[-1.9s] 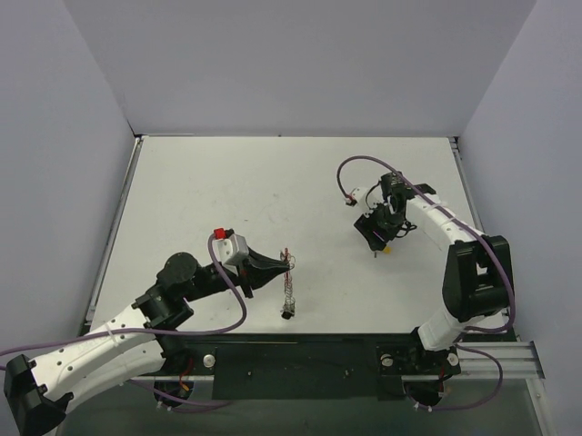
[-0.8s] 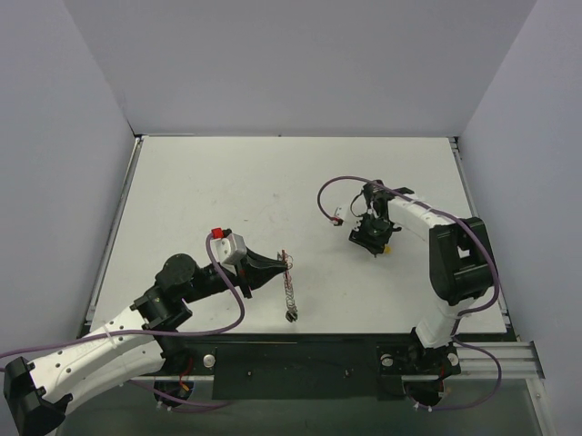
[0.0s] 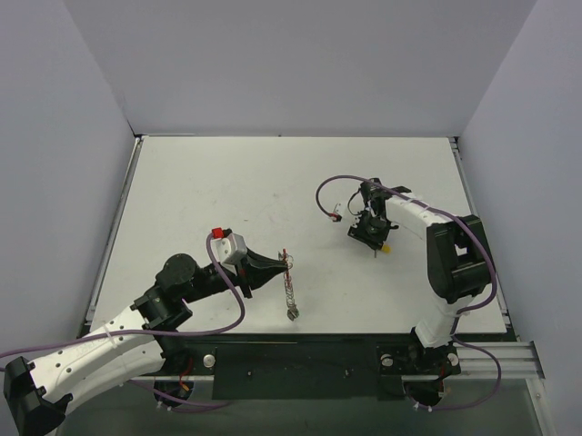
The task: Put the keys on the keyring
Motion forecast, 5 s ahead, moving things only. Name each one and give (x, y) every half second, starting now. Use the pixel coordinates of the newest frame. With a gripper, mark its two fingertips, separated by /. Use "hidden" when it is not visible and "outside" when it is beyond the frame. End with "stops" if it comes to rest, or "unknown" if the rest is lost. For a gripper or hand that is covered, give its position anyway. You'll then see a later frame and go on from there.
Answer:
robot's right gripper: (374, 248)/(377, 239) (374, 244)/(378, 236) (373, 247)/(377, 236) (374, 247)/(378, 238) (375, 246)/(378, 238) (377, 245)/(380, 238) (378, 243)/(381, 237) (379, 242)/(381, 237) stops

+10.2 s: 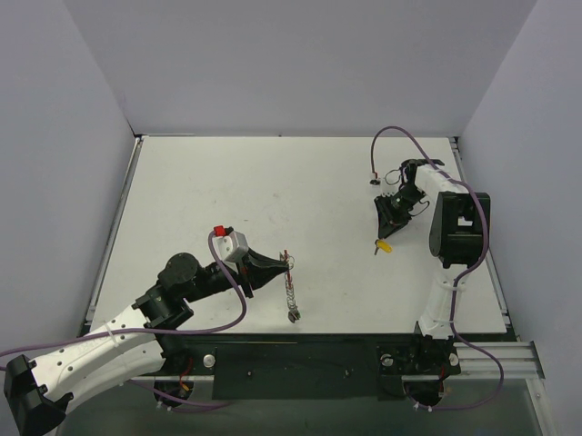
large keyring with small rings and keys: (290, 286) (290, 286) (290, 286) (290, 286) (290, 286) (290, 286) (290, 286) (291, 286) (294, 284) (304, 282) (319, 281)
key with yellow tag: (383, 246) (383, 246) (383, 246) (383, 246) (383, 246) (383, 246) (382, 246) (381, 244) (377, 231) (374, 237) (372, 258)
robot's left gripper: (288, 265)/(288, 265) (288, 265)/(288, 265) (288, 265)/(288, 265) (287, 265)/(287, 265) (287, 265)/(287, 265) (287, 265)/(287, 265) (287, 265)/(287, 265) (287, 265)/(287, 265) (289, 266)/(289, 266) (305, 252)/(305, 252) (323, 258)/(323, 258)
robot's right gripper: (380, 238)/(383, 238) (378, 239)/(382, 238) (377, 239)/(381, 239) (378, 240)/(381, 239) (378, 240)/(381, 239) (378, 240)/(381, 239) (377, 240)/(379, 240) (376, 240)/(378, 239) (379, 226)/(380, 225) (380, 218)/(381, 216) (380, 247)/(380, 244)

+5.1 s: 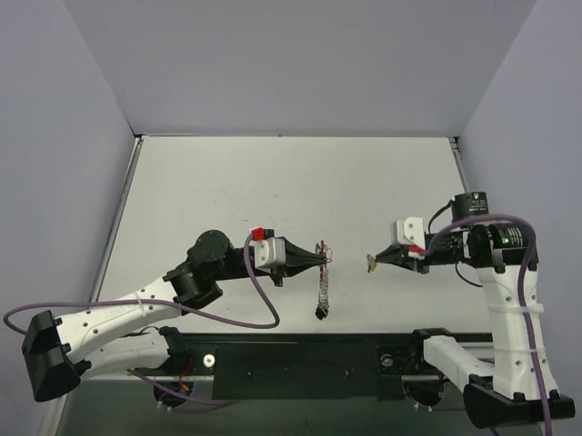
large keyring with small rings and keys: (323, 281) (331, 288) (338, 295) (348, 290) (351, 295) stops
key with yellow tag: (371, 263) (370, 281) (368, 299) (366, 295) (366, 294) (367, 292) (367, 289) (367, 285) stops
robot's left gripper: (326, 259)/(326, 259) (328, 269)/(328, 269) (342, 278)/(342, 278) (351, 276)/(351, 276) (354, 277)/(354, 277) (355, 279)/(355, 279) (355, 282)/(355, 282) stops
robot's right gripper: (376, 259)/(376, 256) (372, 283)/(371, 280) (371, 296)/(370, 293) (370, 294)/(369, 291) (369, 291)/(369, 288) (370, 292)/(370, 289) (371, 284)/(371, 281) stops

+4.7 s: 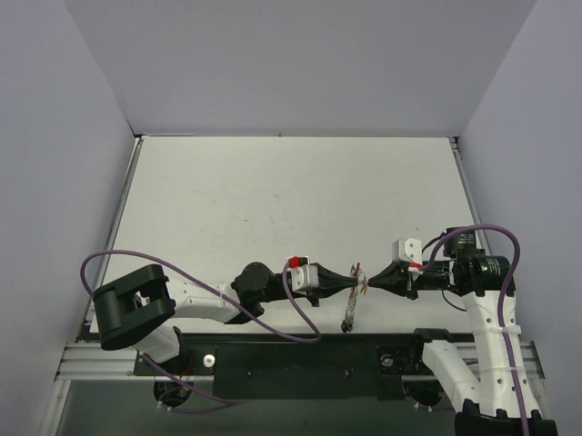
key with yellow tag: (365, 285) (363, 286) (364, 290) (360, 300) (362, 299) (362, 297) (361, 291) (360, 285) stops
robot's right gripper: (368, 283)/(368, 280) (367, 284)/(367, 281) (367, 284)/(367, 280) (366, 298)/(365, 294) (366, 294)/(365, 291) (366, 292)/(365, 288) (366, 284)/(365, 281) (364, 282)/(364, 278) stops

